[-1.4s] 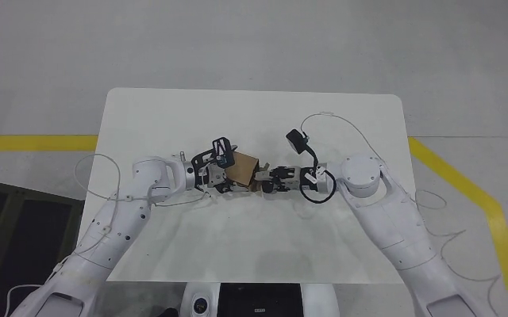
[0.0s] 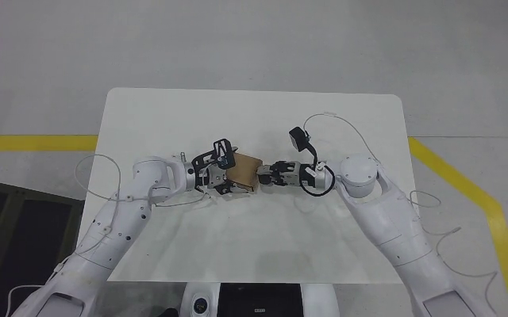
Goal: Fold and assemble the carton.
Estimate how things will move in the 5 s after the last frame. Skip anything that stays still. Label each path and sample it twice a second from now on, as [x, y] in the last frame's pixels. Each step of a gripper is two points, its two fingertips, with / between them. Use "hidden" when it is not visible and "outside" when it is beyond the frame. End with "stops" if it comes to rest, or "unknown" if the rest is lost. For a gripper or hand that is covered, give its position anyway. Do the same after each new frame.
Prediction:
robot's left gripper: [236, 149]/[247, 194] [236, 150]/[247, 195] [236, 150]/[247, 195] [236, 150]/[247, 195] [236, 150]/[248, 195] [236, 150]/[247, 195] [235, 150]/[247, 195] [236, 150]/[247, 195] [237, 150]/[248, 195] [231, 153]/[240, 202] [198, 115]/[219, 158]
robot's right gripper: [256, 170]/[258, 173] [257, 171]/[260, 175] [260, 174]/[263, 177] [258, 175]/[261, 178] [251, 174]/[254, 177] [251, 176]/[254, 180] [258, 178]/[259, 178] [251, 183]/[252, 184] [251, 180]/[251, 181] [264, 170]/[267, 173] [279, 136]/[288, 138]

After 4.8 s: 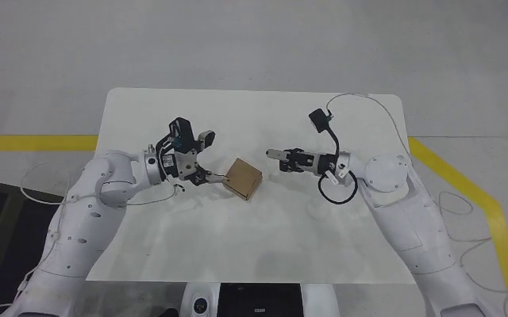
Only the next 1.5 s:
robot's left gripper: [214, 135]/[228, 182] [173, 91]/[200, 132] [151, 63]/[183, 102] [150, 62]/[183, 102]
robot's right gripper: [268, 152]/[279, 159] [319, 100]/[324, 97] [349, 62]/[368, 65] [351, 58]/[371, 63]

